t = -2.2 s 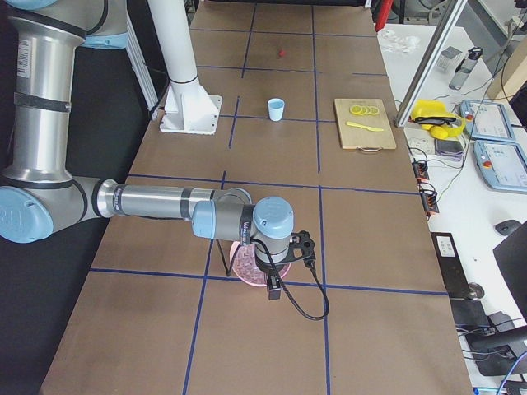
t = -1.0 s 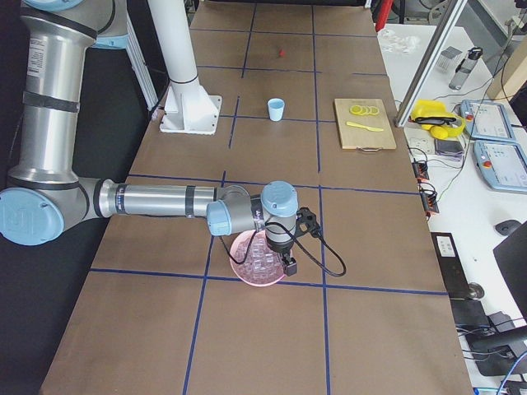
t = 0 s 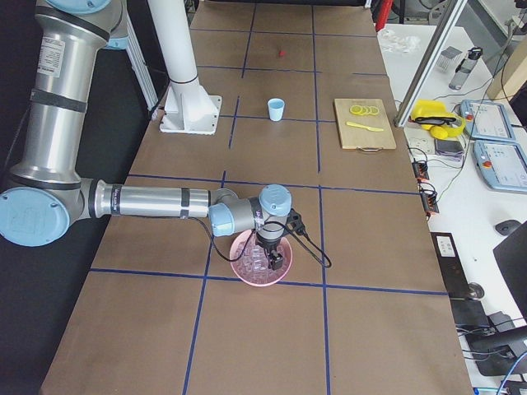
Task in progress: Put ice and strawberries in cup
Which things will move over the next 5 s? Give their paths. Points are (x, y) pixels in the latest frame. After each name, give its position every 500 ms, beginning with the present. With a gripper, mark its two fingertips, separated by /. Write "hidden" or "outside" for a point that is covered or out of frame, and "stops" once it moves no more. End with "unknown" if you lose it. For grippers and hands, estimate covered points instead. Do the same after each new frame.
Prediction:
clear ice cube: (277, 261) (277, 261) (277, 261) (277, 261) (277, 260) (278, 256) (291, 233) (305, 204) (294, 169) (283, 134) (275, 106)
left gripper: (274, 269)/(265, 256) (275, 269)/(267, 256) (276, 268)/(269, 257) (277, 267)/(271, 257) (278, 264)/(274, 257) (280, 259)/(275, 253) (292, 236)/(288, 231) (307, 206)/(303, 201) (295, 171)/(292, 166) (283, 135)/(282, 131) (275, 108)/(274, 104)

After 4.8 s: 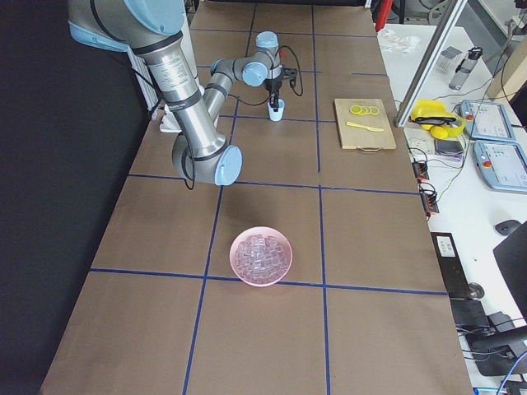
left gripper: (275, 111)/(274, 107) (274, 101)/(273, 97) (274, 101)/(273, 98) (276, 105)/(275, 101) (282, 115)/(281, 109) (287, 133)/(283, 124) (289, 168)/(278, 155) (290, 202)/(272, 186) (285, 225)/(263, 208) (278, 243)/(253, 227) (272, 249)/(250, 234)

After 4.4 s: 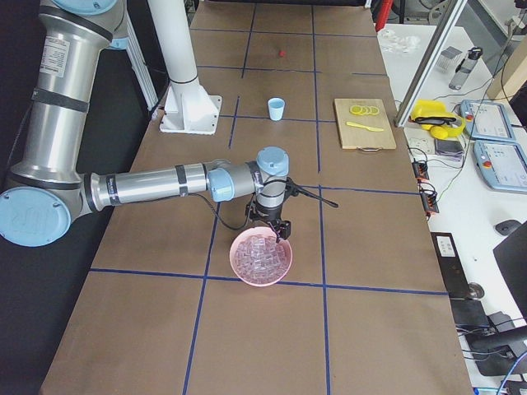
clear ice cube: (256, 250) (256, 250) (256, 250) (256, 250) (256, 250) (256, 249) (262, 242) (276, 216) (290, 189) (284, 155) (278, 120)
left gripper: (278, 242)/(254, 225) (273, 248)/(251, 233) (268, 254)/(248, 241) (264, 257)/(247, 245) (263, 255)/(249, 246) (261, 254)/(251, 247) (266, 245)/(257, 240) (279, 219)/(272, 214) (293, 192)/(287, 188) (286, 157)/(282, 153) (279, 122)/(276, 118)

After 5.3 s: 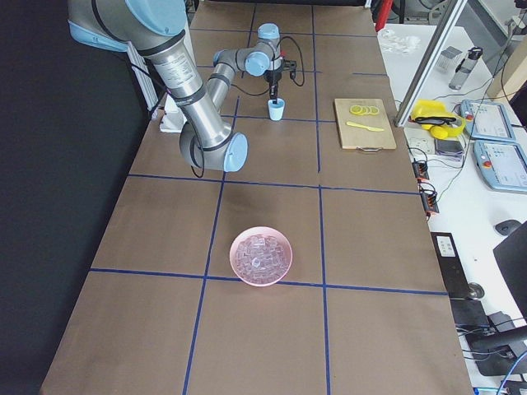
left gripper: (275, 104)/(273, 100) (275, 101)/(274, 97) (275, 99)/(274, 96) (275, 101)/(273, 96) (275, 105)/(274, 99) (284, 130)/(282, 122) (291, 159)/(287, 148) (286, 206)/(276, 192) (281, 244)/(266, 228) (275, 257)/(258, 240) (268, 270)/(250, 252)

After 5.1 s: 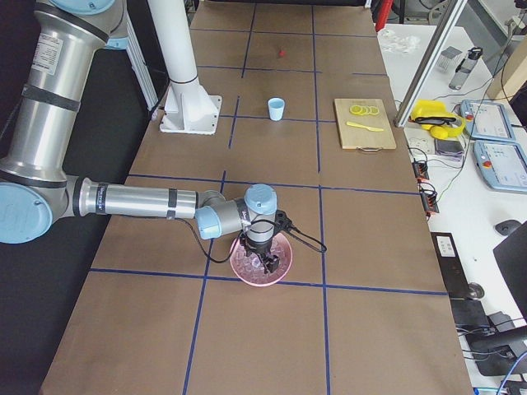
clear ice cube: (257, 263) (257, 263) (265, 252) (278, 235) (287, 205) (290, 157) (285, 119) (276, 97) (275, 96) (276, 97) hidden
left gripper: (267, 273)/(248, 255) (264, 271)/(249, 257) (270, 258)/(258, 248) (282, 239)/(273, 231) (290, 208)/(284, 202) (291, 160)/(288, 155) (286, 121)/(284, 116) (276, 99)/(275, 95) (276, 98)/(275, 94) (276, 99)/(275, 94) (281, 103)/(280, 97)

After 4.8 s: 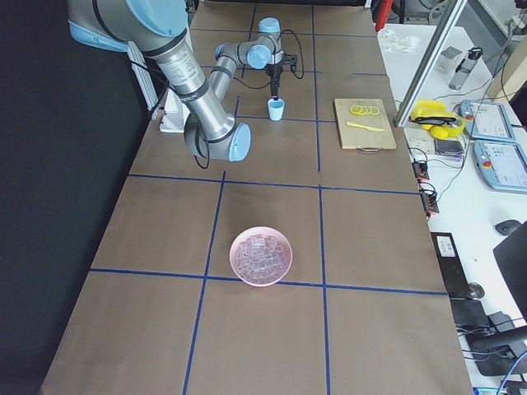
left gripper: (276, 100)/(274, 94) (294, 111)/(293, 104) (300, 149)/(297, 140) (300, 204)/(294, 192) (295, 257)/(287, 242) (258, 292)/(255, 274) stops
right gripper: outside outside outside outside outside outside (295, 6)/(295, 2) (288, 23)/(288, 18) (284, 39)/(284, 34) (280, 53)/(281, 48) (282, 56)/(282, 51)

